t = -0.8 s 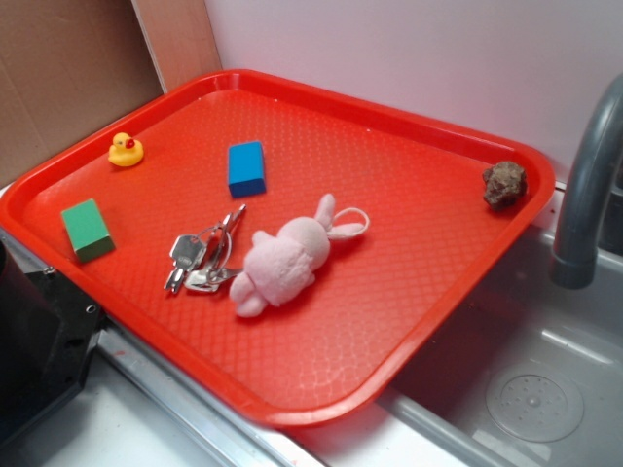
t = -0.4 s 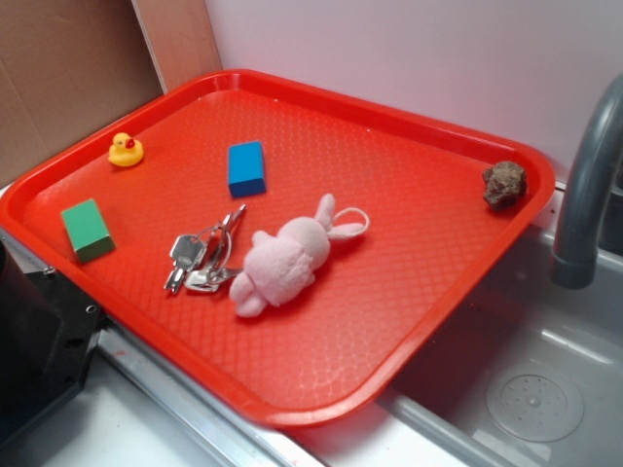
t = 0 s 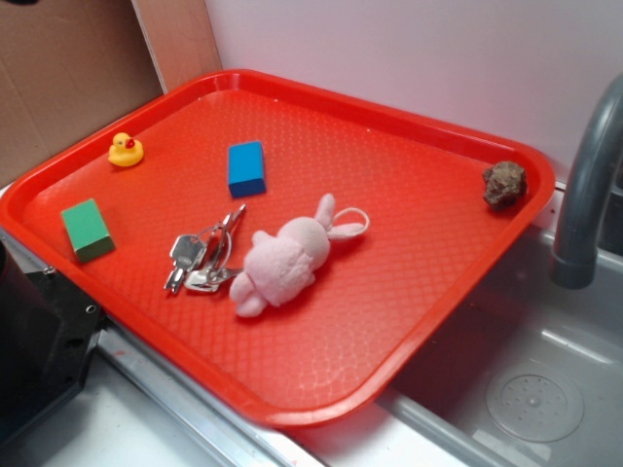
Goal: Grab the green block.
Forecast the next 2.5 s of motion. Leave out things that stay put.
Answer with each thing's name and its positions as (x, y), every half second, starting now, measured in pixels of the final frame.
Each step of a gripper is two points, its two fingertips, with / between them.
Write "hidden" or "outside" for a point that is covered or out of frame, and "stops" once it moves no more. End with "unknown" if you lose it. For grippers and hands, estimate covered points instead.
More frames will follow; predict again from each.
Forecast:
green block: (88, 231) (88, 231) (88, 231) (90, 230) (102, 230) (102, 231)
robot's right gripper: outside/(41, 0) (38, 126)/(113, 130) (51, 211)/(126, 205) (52, 231)/(125, 229) (88, 232)/(157, 229) (97, 215)/(148, 218)

